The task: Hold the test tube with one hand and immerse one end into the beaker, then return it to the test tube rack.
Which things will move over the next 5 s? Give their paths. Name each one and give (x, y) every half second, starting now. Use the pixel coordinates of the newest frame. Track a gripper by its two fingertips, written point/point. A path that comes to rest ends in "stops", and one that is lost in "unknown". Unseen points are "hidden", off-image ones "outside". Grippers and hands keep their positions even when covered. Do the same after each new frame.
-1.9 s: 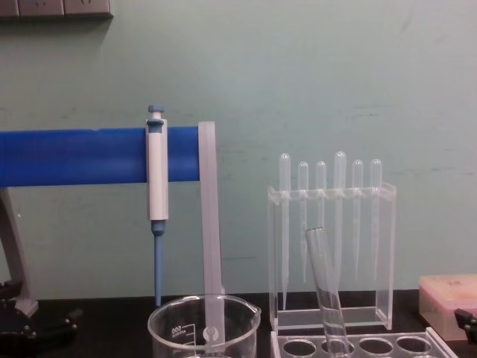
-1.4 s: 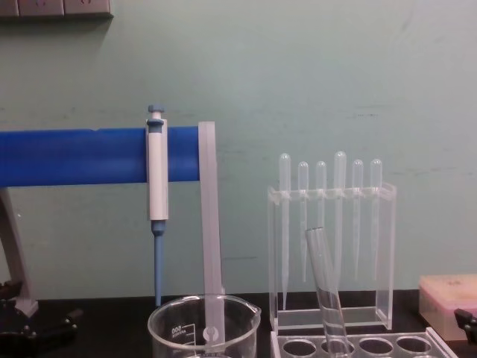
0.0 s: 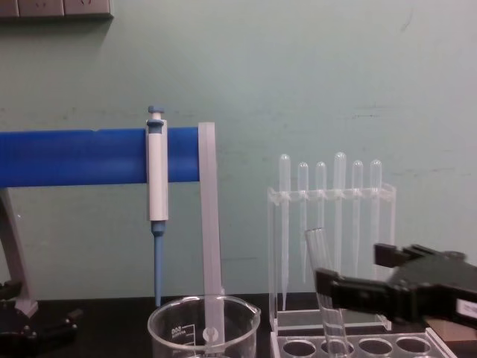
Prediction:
glass test tube: (335, 332) (335, 332) (335, 332) (335, 328) (338, 293) (341, 245) (327, 212) (275, 196) (229, 205) (219, 250) (210, 295)
right gripper: (320, 281)/(379, 254) (292, 271)/(345, 253) (289, 277)/(329, 263) (295, 268)/(319, 259) (304, 225)/(322, 219) (312, 175)/(329, 171) (300, 142)/(319, 139) (249, 125)/(269, 122) (203, 133)/(223, 130) (193, 180)/(214, 174) (183, 226)/(204, 218)

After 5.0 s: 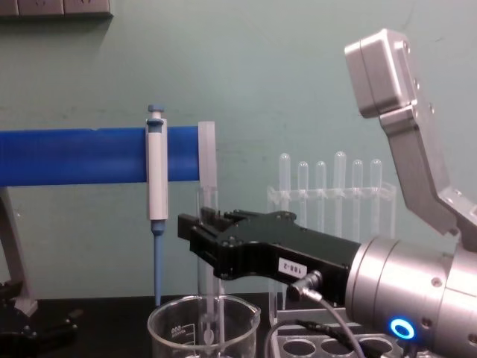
glass test tube: (210, 295) (209, 311) (205, 321) stops
right gripper: (183, 226)/(204, 218) (182, 244)/(204, 235) (180, 256)/(201, 246) stops

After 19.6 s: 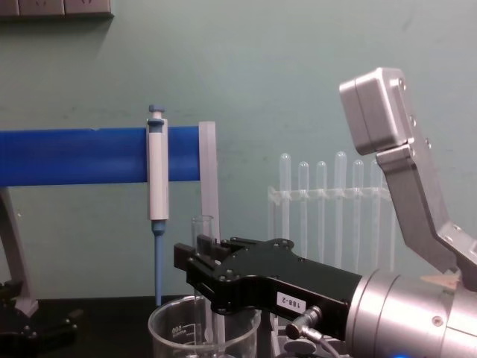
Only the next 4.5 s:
glass test tube: (205, 321) (205, 321) (235, 269) (265, 218) (294, 167) (321, 223) (347, 280) (349, 313) (353, 333) (361, 334)
right gripper: (179, 256)/(201, 246) (179, 256)/(201, 246) (210, 203)/(233, 195) (242, 149)/(264, 143) (274, 96)/(296, 92) (300, 153)/(322, 147) (326, 210)/(348, 203) (323, 245)/(349, 236) (344, 237)/(382, 226) (398, 164)/(462, 153)

